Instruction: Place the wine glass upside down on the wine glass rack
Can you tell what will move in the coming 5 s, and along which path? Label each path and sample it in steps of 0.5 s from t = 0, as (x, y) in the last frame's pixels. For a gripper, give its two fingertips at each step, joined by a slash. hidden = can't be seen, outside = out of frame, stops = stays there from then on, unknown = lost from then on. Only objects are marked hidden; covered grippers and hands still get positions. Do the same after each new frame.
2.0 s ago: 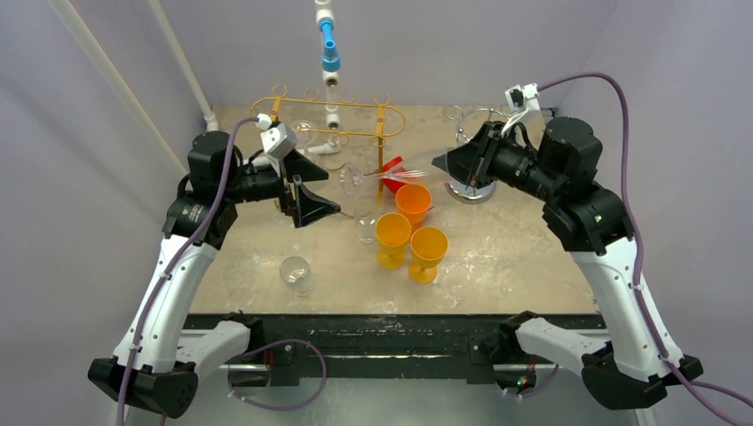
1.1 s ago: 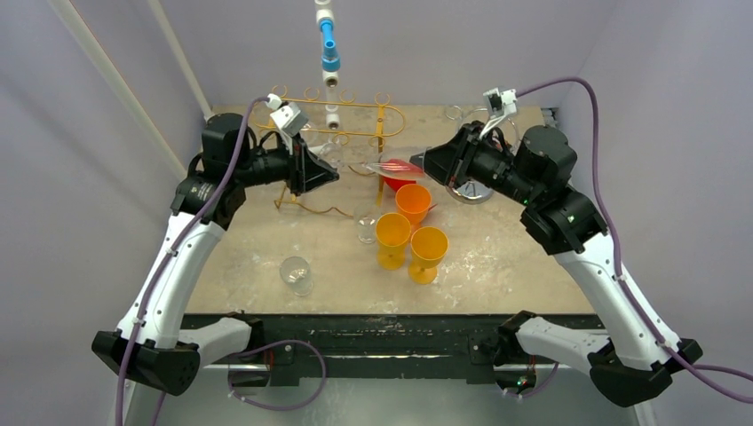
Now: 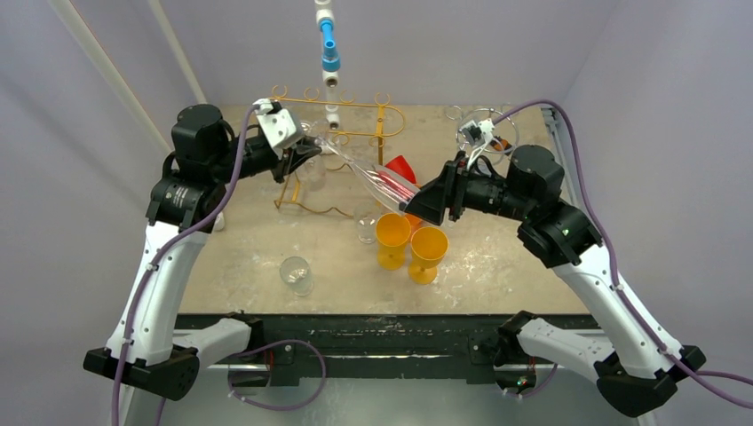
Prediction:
clear champagne flute: (369, 175) (364, 176) (358, 178) (357, 180) (352, 189) (347, 198) (346, 201) (351, 192) (357, 184) (418, 166) (451, 158)
robot's left gripper: (320, 143)/(322, 148) (312, 125)/(315, 130) (312, 126)/(314, 130) (310, 126)/(312, 131) (307, 129)/(309, 134) (312, 139)/(313, 144) (314, 145)/(316, 150) (315, 144)/(316, 149) (312, 129)/(321, 162) (307, 119)/(327, 171) (303, 124)/(325, 177)
robot's right gripper: (400, 201)/(411, 193) (397, 209)/(407, 202) (397, 210)/(408, 203) (399, 214)/(411, 207) (409, 217)/(430, 202) (385, 204)/(404, 185) (354, 214)/(370, 191) (342, 236)/(353, 211) (354, 225)/(365, 210) (427, 168)/(448, 164) (438, 190)/(459, 189)

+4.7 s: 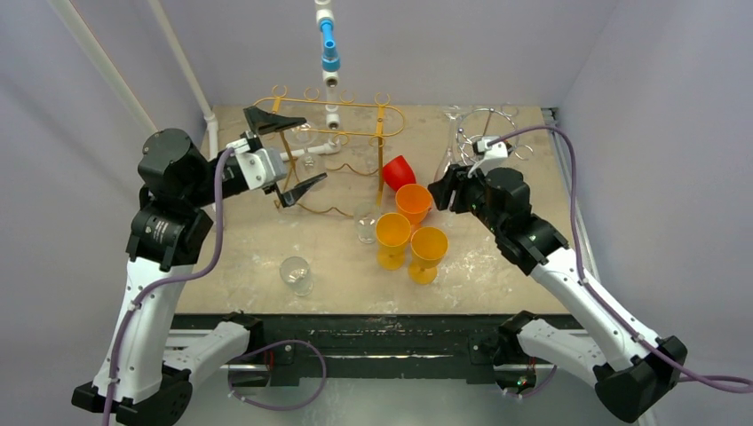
clear champagne flute: (448, 157) (453, 159) (458, 162) (460, 164) (462, 167) (463, 170) (463, 171) (464, 172) (467, 175) (466, 175) (461, 172)
robot's left gripper: (305, 120)/(327, 173) (305, 127)/(326, 179) (306, 134)/(327, 185) (306, 141)/(326, 192) (298, 185)/(313, 211) (297, 192)/(306, 202) (303, 194)/(309, 206) (304, 191)/(310, 210) (306, 197)/(310, 214) (313, 205)/(315, 219) (313, 205)/(315, 218)
robot's right gripper: (432, 184)/(453, 182) (440, 188)/(461, 187) (441, 188)/(462, 188) (444, 190)/(465, 191) (445, 188)/(466, 190) (445, 191)/(465, 193) (446, 191)/(467, 194) (444, 194)/(464, 196) (444, 195)/(464, 197) (436, 193)/(456, 191) (439, 191)/(459, 190)

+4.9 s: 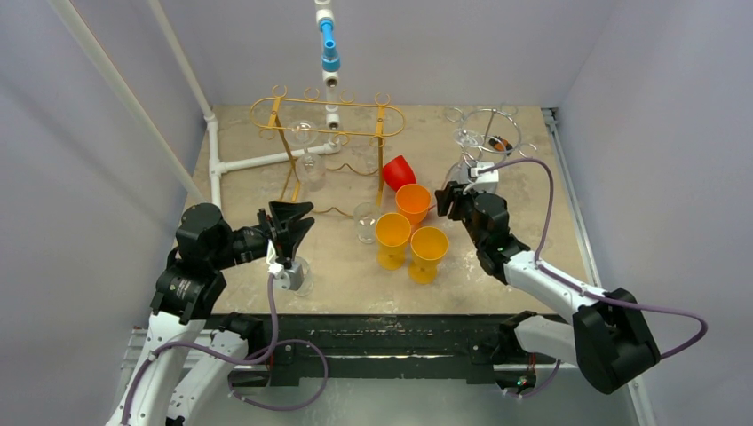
clear champagne flute: (461, 172) (462, 174) (469, 179) (469, 180) (469, 181) (464, 184) (463, 186) stops
robot's left gripper: (313, 205)/(315, 218) (313, 205)/(315, 218) (312, 205)/(314, 218) (312, 202)/(315, 220) (311, 197)/(316, 225) (314, 194)/(320, 235) (317, 196)/(324, 240) stops
robot's right gripper: (439, 191)/(459, 189) (439, 194)/(459, 192) (444, 197)/(464, 195) (444, 203)/(463, 203) (447, 200)/(467, 202) (446, 196)/(474, 199) (451, 172)/(477, 173) (451, 125)/(477, 127) (479, 120)/(500, 123) (486, 115)/(498, 116) (494, 114)/(495, 114)

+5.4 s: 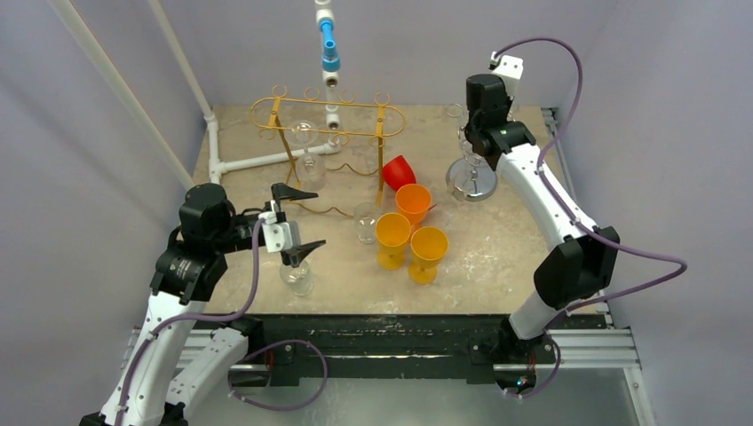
clear champagne flute: (456, 182) (454, 173) (454, 172) (454, 172) (454, 171) (454, 169) (450, 165) (445, 158) stops
robot's left gripper: (318, 195)/(326, 239) (316, 194)/(325, 239) (316, 195)/(325, 239) (318, 193)/(326, 237) (317, 191)/(327, 235) (316, 187)/(326, 233) (314, 187)/(325, 233) (313, 187)/(325, 233) (315, 191)/(326, 236) (318, 196)/(328, 240) (299, 169)/(323, 209)
robot's right gripper: (493, 113)/(494, 113) (490, 104)/(491, 104) (479, 98)/(505, 104) (481, 107)/(506, 107) (481, 109)/(493, 108) (489, 107)/(490, 107) (487, 108)/(489, 108) (496, 105)/(497, 106) (486, 94)/(506, 104) (492, 96)/(526, 112) (407, 161)/(445, 159)

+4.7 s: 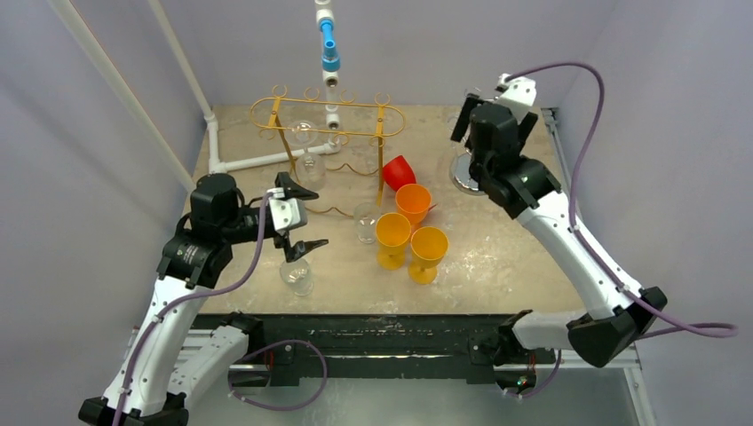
short clear wine glass: (367, 224) (367, 224) (367, 224) (366, 225) (366, 226) (364, 222) (375, 182) (361, 181) (347, 180) (338, 183) (336, 185)
robot's left gripper: (318, 195)/(328, 240) (274, 151)/(309, 186) (244, 148)/(287, 177) (246, 152)/(289, 182) (255, 160)/(295, 190) (259, 165)/(297, 197) (277, 177)/(308, 212) (306, 177)/(329, 209) (324, 180)/(338, 200) (328, 181)/(330, 183) (318, 168)/(320, 171)
robot's right gripper: (469, 119)/(506, 130) (357, 189)/(391, 178) (335, 230)/(356, 216) (345, 222)/(362, 213) (347, 227)/(353, 224) (343, 225)/(346, 223) (373, 177)/(377, 175) (357, 181)/(361, 179) (343, 179)/(347, 176) (334, 192)/(337, 189) (328, 217)/(343, 202)

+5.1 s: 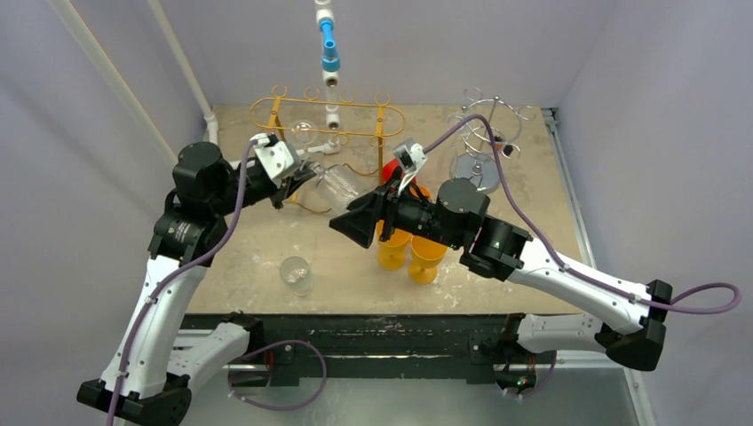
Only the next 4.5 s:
short clear wine glass: (335, 186) (325, 180) (323, 200) (321, 208) (330, 209) (395, 187) (462, 177) (487, 179) (495, 174) (503, 169)
robot's left gripper: (314, 166)/(316, 169) (302, 153)/(304, 157) (309, 169)/(310, 173) (312, 178)/(312, 182) (315, 182)/(316, 186) (311, 174)/(318, 203) (305, 175)/(306, 177) (309, 164)/(320, 197) (320, 184)/(329, 217) (321, 189)/(331, 221)
robot's right gripper: (331, 221)/(347, 204) (343, 236)/(368, 213) (329, 231)/(352, 199) (316, 244)/(332, 208) (314, 240)/(328, 213) (375, 209)/(398, 190) (443, 192)/(473, 190) (478, 185)/(507, 190) (489, 189)/(517, 191) (489, 184)/(516, 184)

